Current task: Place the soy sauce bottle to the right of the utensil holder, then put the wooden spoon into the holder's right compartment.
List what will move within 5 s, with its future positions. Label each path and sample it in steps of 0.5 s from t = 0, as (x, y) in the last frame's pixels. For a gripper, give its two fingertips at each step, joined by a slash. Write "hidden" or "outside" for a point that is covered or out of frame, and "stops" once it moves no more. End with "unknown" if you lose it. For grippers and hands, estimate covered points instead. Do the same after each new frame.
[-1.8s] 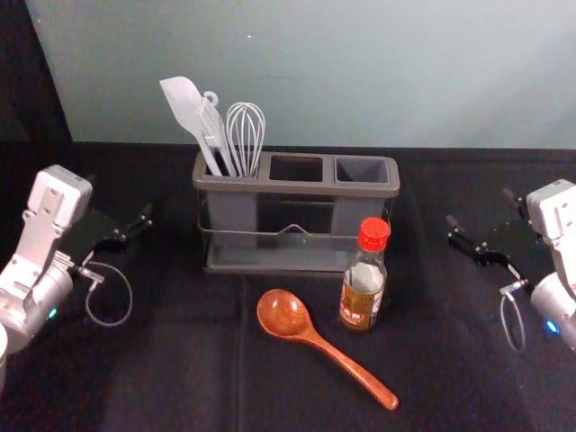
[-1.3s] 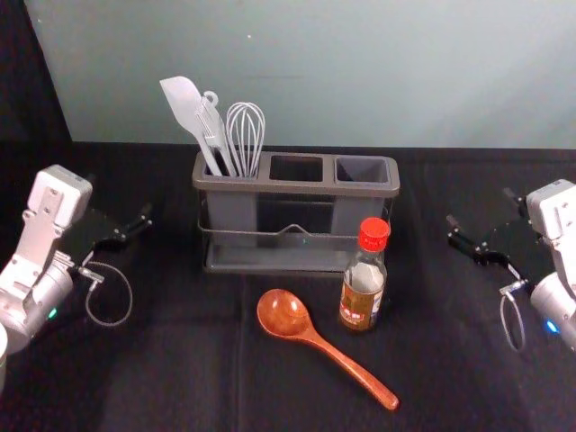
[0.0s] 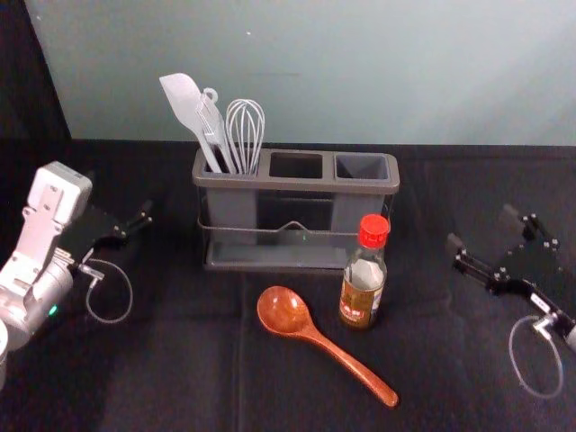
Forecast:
soy sauce bottle with red cap: (364, 276) (364, 276) (364, 276) (364, 276) (364, 276) (364, 275) (366, 273) (375, 273) (387, 276) (452, 263) (463, 238)
robot's right gripper: (450, 244)/(501, 215) (417, 272)/(457, 236) (374, 276)/(412, 235) (348, 259)/(388, 219) (336, 240)/(376, 204) (336, 239)/(376, 203) (343, 230)/(367, 210) (348, 227)/(364, 214) (364, 232)/(380, 216) (443, 225)/(461, 209) (453, 193)/(470, 180)

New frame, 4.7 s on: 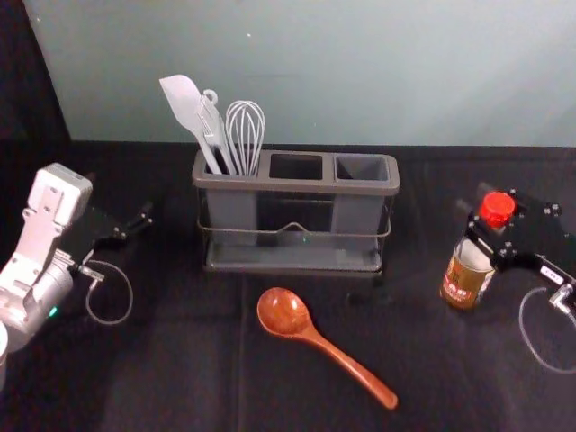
soy sauce bottle with red cap: (476, 253) (454, 228) (434, 218) (434, 221) stops
robot's right gripper: (459, 208)/(477, 194) (439, 185)/(456, 173) (417, 176)/(434, 164) (419, 179)/(435, 168) (414, 181)/(439, 164) (406, 188)/(450, 159) (421, 176)/(467, 144) (421, 184)/(468, 142) (333, 264)/(369, 208) (287, 330)/(319, 278) (276, 343)/(307, 294)

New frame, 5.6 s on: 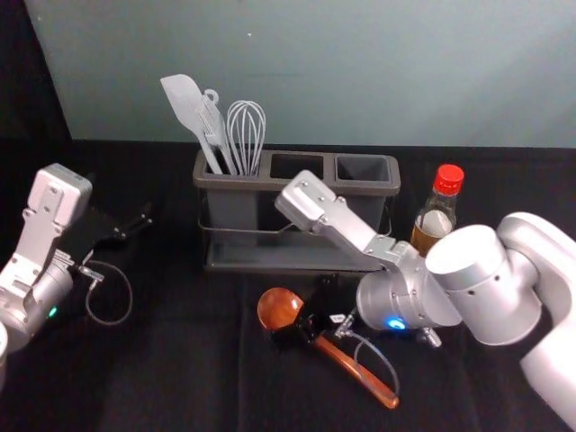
wooden spoon: (320, 343) (320, 343) (320, 343) (320, 343) (321, 342) (321, 340) (334, 308) (358, 243) (372, 160) (355, 97) (339, 77)
robot's right gripper: (268, 337)/(301, 292) (271, 330)/(304, 283) (262, 336)/(294, 289) (262, 336)/(293, 291) (262, 334)/(292, 291) (263, 332)/(289, 294) (271, 297)/(300, 256) (300, 222)/(336, 178) (322, 128)/(367, 84) (306, 58)/(351, 14) (288, 43)/(331, 5)

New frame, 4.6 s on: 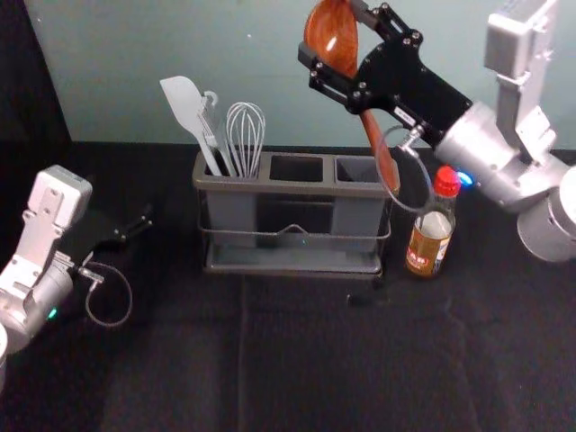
wooden spoon: (352, 85) (336, 76) (334, 88) (340, 105) (350, 127) (360, 144) (355, 160) (353, 166) (348, 172) stops
robot's right gripper: (301, 49)/(346, 6) (285, 44)/(328, 6) (284, 53)/(325, 16) (287, 73)/(328, 37) (307, 98)/(347, 63) (327, 116)/(367, 80) (323, 128)/(362, 95) (321, 132)/(359, 99) (319, 134)/(364, 95) (337, 112)/(391, 67) (440, 98)/(511, 62)

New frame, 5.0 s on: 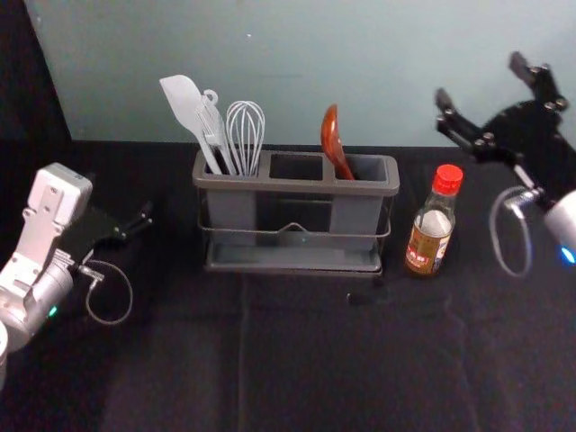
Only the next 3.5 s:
robot's right gripper: (440, 98)/(511, 62) (517, 143)/outside (464, 216)/(526, 197) (425, 248)/(479, 229) stops

